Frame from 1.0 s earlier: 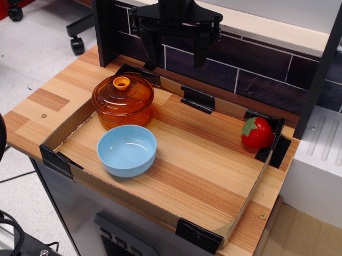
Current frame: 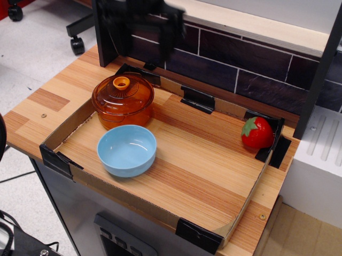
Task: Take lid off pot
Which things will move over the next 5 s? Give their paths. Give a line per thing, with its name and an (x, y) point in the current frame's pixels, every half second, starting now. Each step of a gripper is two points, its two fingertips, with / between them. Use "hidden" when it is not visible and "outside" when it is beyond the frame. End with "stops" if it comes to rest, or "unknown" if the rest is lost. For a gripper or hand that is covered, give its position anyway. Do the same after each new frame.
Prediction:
orange transparent lid: (123, 94) (123, 94) (123, 94) (123, 94) (123, 94) (126, 95) (128, 85) (149, 101) (169, 118) (185, 153) (200, 188)
black robot gripper: (125, 54)/(166, 59) (104, 51)/(142, 57) (96, 72)/(130, 82) (102, 80)/(135, 90) (107, 93)/(135, 102) (110, 93)/(132, 100) (112, 84)/(129, 89) (131, 97)/(150, 105) (150, 111)/(172, 120) (167, 148)/(188, 159) (184, 186)/(204, 198)

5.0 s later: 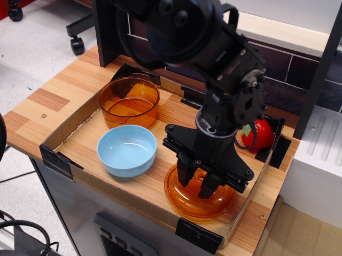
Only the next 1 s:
black robot gripper: (184, 186)/(204, 198) (171, 172)/(207, 191) (153, 146)/(193, 165)

